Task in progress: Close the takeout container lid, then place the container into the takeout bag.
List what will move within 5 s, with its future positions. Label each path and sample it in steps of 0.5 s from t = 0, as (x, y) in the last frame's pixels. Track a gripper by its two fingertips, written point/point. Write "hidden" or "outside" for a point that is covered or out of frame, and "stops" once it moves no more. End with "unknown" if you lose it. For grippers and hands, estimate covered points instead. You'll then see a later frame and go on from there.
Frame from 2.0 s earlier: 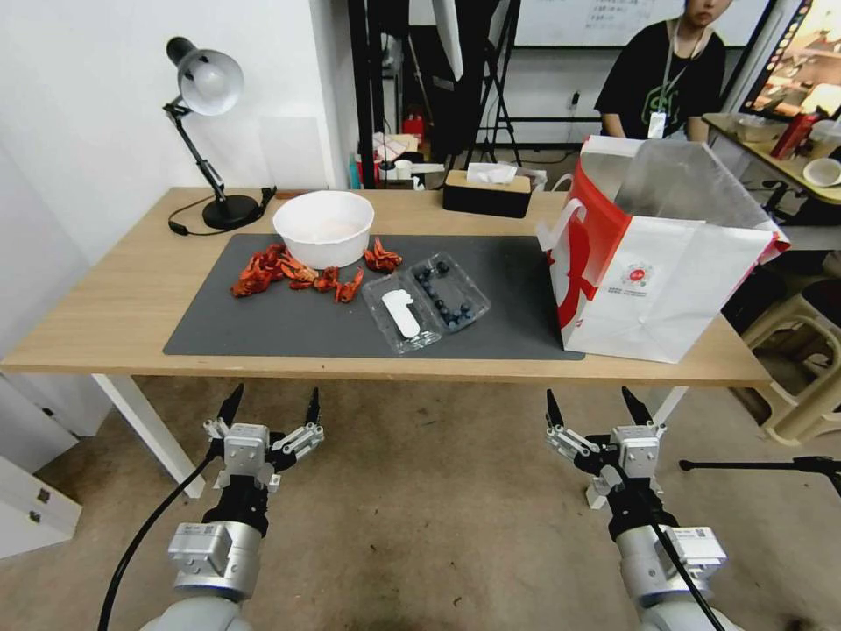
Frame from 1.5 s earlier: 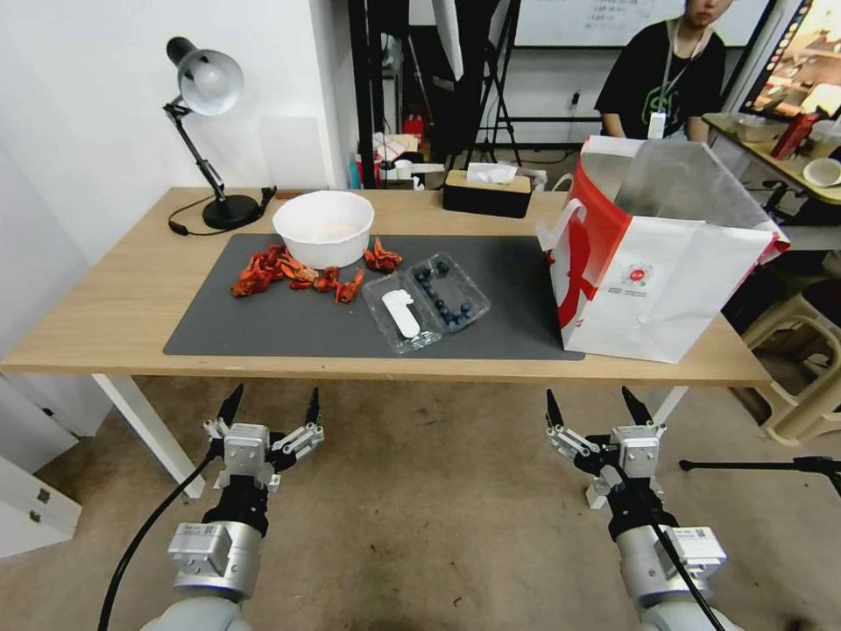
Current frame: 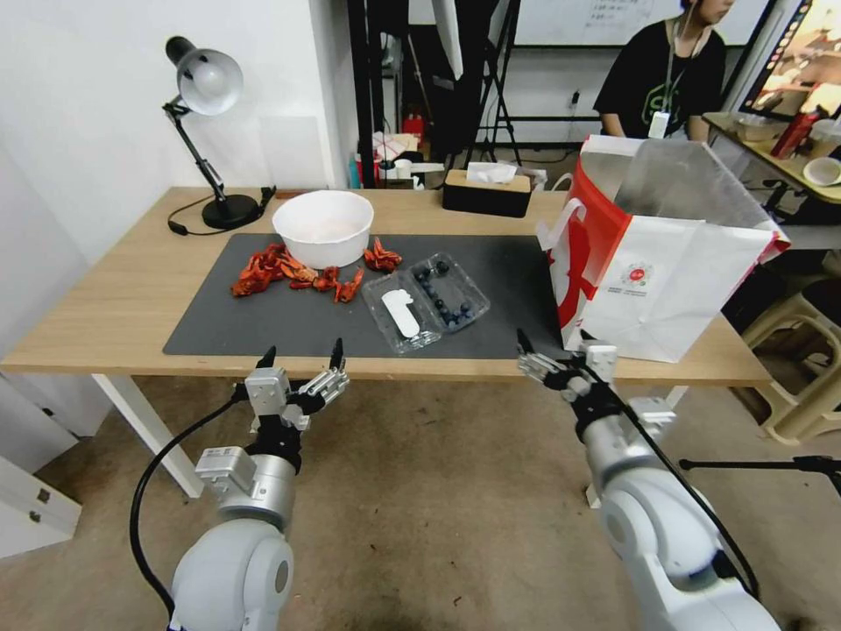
robot's left gripper: (278, 349)/(341, 341) (257, 350)/(321, 341) (244, 351)/(309, 340) stops
robot's right gripper: (583, 332)/(523, 332) (533, 299)/(478, 298) (525, 299)/(472, 297) (531, 308)/(479, 306) (534, 314)/(482, 312) (530, 314)/(478, 313) (524, 316)/(472, 315) (519, 320)/(467, 320) (517, 322)/(464, 321) (528, 278)/(470, 278) (584, 334)/(516, 345)

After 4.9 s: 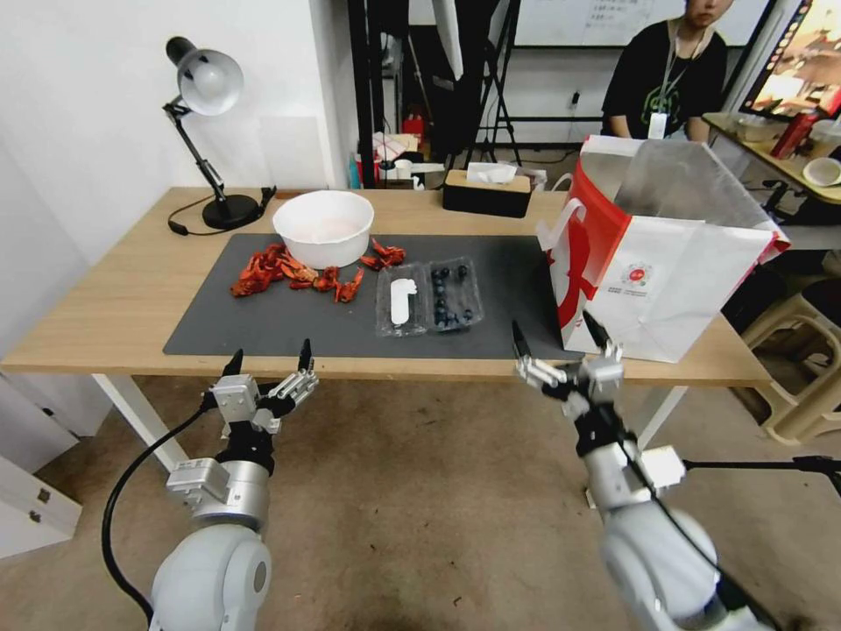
clear plastic blueberry container: (430, 297) (430, 297) (430, 297) (430, 297) (428, 296) (426, 295) (424, 294) (426, 291) (431, 287) (439, 289) (446, 291)
robot's left gripper: (245, 352)/(308, 342) (246, 352)/(310, 343) (355, 355)/(396, 333) (418, 360)/(435, 315) (432, 343)/(447, 297) (419, 337)/(434, 293) (405, 328)/(431, 293) (396, 314)/(433, 291) (402, 297)/(441, 278) (427, 293)/(458, 264) (438, 306)/(463, 269)
robot's right gripper: (583, 313)/(515, 325) (577, 360)/(510, 368) (586, 361)/(519, 367) (597, 368)/(529, 371) (607, 367)/(539, 369) (610, 364)/(541, 365) (608, 365)/(540, 366) (607, 367)/(538, 369) (606, 368)/(537, 370) (608, 369)/(539, 370) (610, 364)/(540, 363)

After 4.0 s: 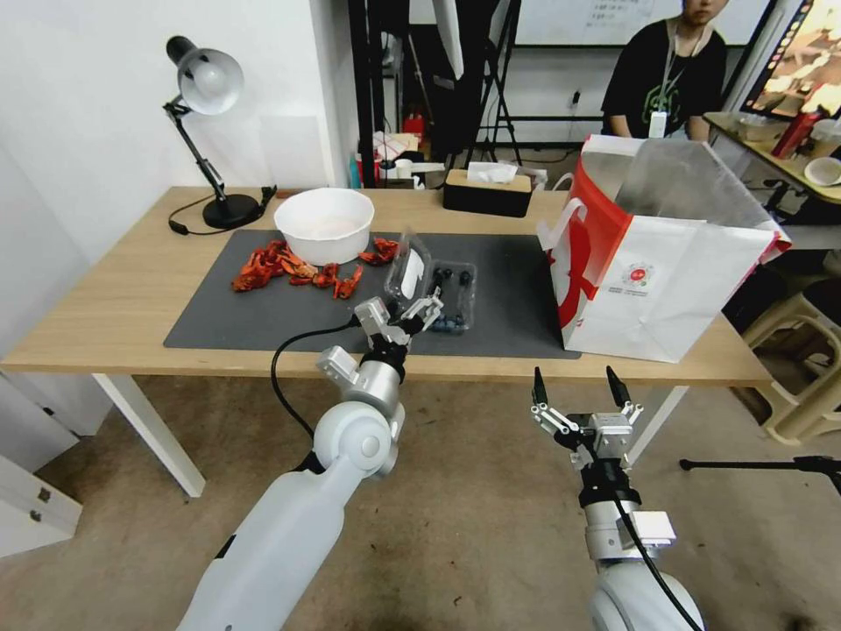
clear plastic blueberry container: (431, 287) (439, 289) (446, 291) (452, 290) (453, 290) (454, 291) (456, 291) stops
robot's left gripper: (402, 297)/(441, 278) (427, 293)/(458, 264) (438, 306)/(463, 269) (442, 307)/(461, 292) (451, 304)/(452, 303) (450, 307)/(450, 307) (448, 309)/(448, 309) (448, 309)/(448, 309) (447, 308)/(448, 308) (446, 306)/(446, 306) (432, 290)/(438, 289)
robot's right gripper: (606, 368)/(537, 370) (608, 369)/(539, 370) (610, 364)/(540, 363) (617, 342)/(551, 333) (595, 328)/(544, 306) (555, 307)/(513, 280) (524, 296)/(485, 267) (506, 301)/(468, 274) (486, 303)/(463, 287) (475, 300)/(473, 299) (475, 301)/(475, 300)

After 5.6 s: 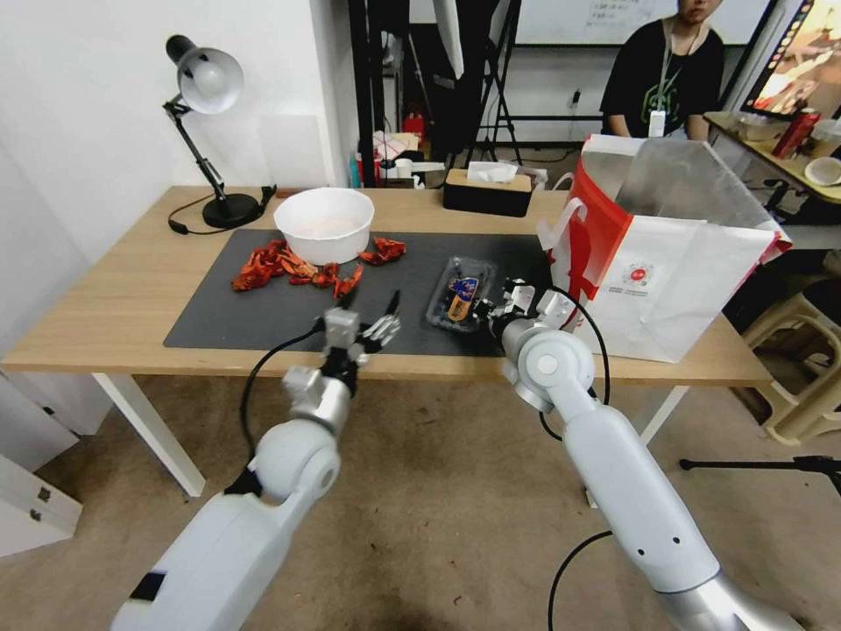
clear plastic blueberry container: (461, 294) (467, 296) (464, 294) (471, 246) (547, 145) (639, 85) hidden hidden hidden hidden hidden
robot's left gripper: (344, 293)/(390, 299) (269, 337)/(330, 340) (245, 365)/(309, 367) (240, 366)/(304, 367) (237, 366)/(301, 367) (244, 363)/(308, 365) (249, 362)/(313, 363) stops
robot's right gripper: (477, 301)/(477, 301) (480, 305)/(480, 305) (478, 303)/(478, 303) (479, 264)/(479, 264) (568, 136)/(568, 135) (698, 105)/(698, 104) (695, 181)/(687, 177) (714, 128)/(685, 98) (616, 198)/(545, 214) (632, 329)/(559, 339) (606, 378)/(538, 381)

